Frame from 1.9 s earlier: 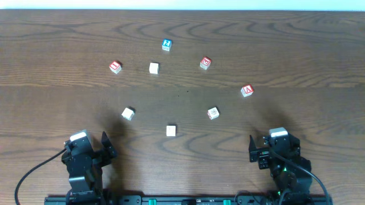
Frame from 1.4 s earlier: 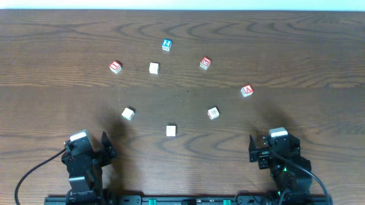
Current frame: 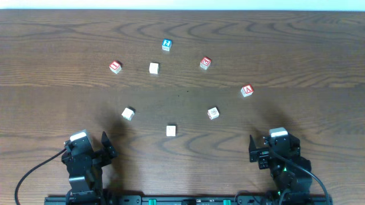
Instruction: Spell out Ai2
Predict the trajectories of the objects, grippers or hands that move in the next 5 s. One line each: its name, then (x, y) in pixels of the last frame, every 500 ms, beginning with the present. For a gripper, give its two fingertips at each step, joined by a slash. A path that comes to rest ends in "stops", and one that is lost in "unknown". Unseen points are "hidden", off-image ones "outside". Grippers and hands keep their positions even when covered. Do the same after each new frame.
robot's left gripper: (76, 143)/(103, 134) (76, 143)/(103, 134) (76, 143)/(103, 134) (76, 143)/(103, 134) (76, 143)/(103, 134) (73, 131)/(101, 122) (72, 111)/(100, 102) (72, 56)/(100, 49) (81, 26)/(106, 20) (101, 37)/(120, 25) (112, 54)/(130, 39)

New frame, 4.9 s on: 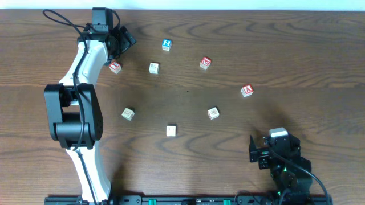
robot's left gripper: (111, 54)/(129, 39) (107, 55)/(123, 38) (109, 57)/(122, 39) (100, 66)/(114, 46) (103, 64)/(118, 44) (103, 64)/(117, 43) (107, 75)/(119, 54) (112, 78)/(124, 57) (110, 76)/(119, 59) (111, 74)/(118, 61) (112, 73)/(118, 63)

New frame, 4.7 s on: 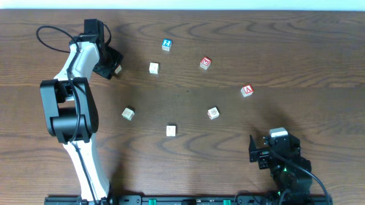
red letter I block: (115, 67) (116, 68) (115, 63) (114, 59) (133, 55) (162, 55) (177, 64) (184, 75) (188, 82) (187, 89) (187, 90)
robot's left gripper: (111, 73)/(118, 62) (112, 72)/(117, 63) (113, 71)/(117, 64) (111, 67)/(115, 61) (134, 47)/(140, 44) (158, 55)/(166, 55) (174, 63)/(181, 64) (182, 74)/(189, 75) (186, 81)/(193, 81) (186, 87)/(193, 87) (185, 89)/(192, 89)

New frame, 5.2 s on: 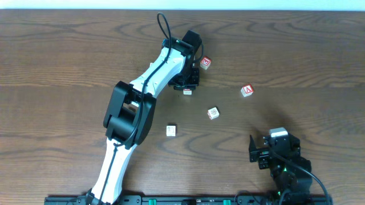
robot's left gripper: (185, 89)/(192, 89) (184, 89)/(193, 89) (179, 88)/(195, 88) (177, 80)/(194, 80) (169, 49)/(186, 51) (150, 28)/(168, 29) (154, 37)/(174, 39) (157, 39)/(177, 41) (159, 42)/(177, 44) (160, 44)/(175, 45) (161, 44)/(172, 45)

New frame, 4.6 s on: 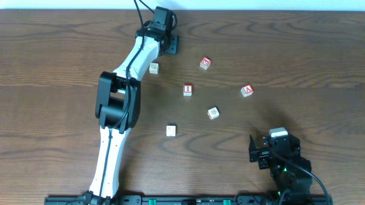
robot's left gripper: (160, 44)/(175, 45) (162, 44)/(171, 45) (164, 44)/(170, 45) (161, 37)/(168, 38) (177, 53)/(183, 53) (190, 65)/(197, 66) (195, 74)/(201, 75) (196, 73)/(203, 74) (200, 67)/(207, 68) (195, 79)/(202, 80) (197, 83)/(204, 83)

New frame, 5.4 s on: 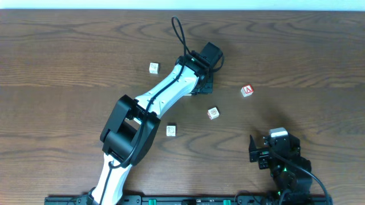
robot's left gripper: (196, 87)/(202, 87) (197, 85)/(203, 86) (197, 85)/(203, 86) (196, 85)/(202, 85) (195, 86)/(203, 86) (194, 86)/(204, 86) (197, 84)/(198, 84) (204, 86)/(205, 86) (208, 91)/(208, 92) (191, 58)/(191, 58) (143, 40)/(178, 39)

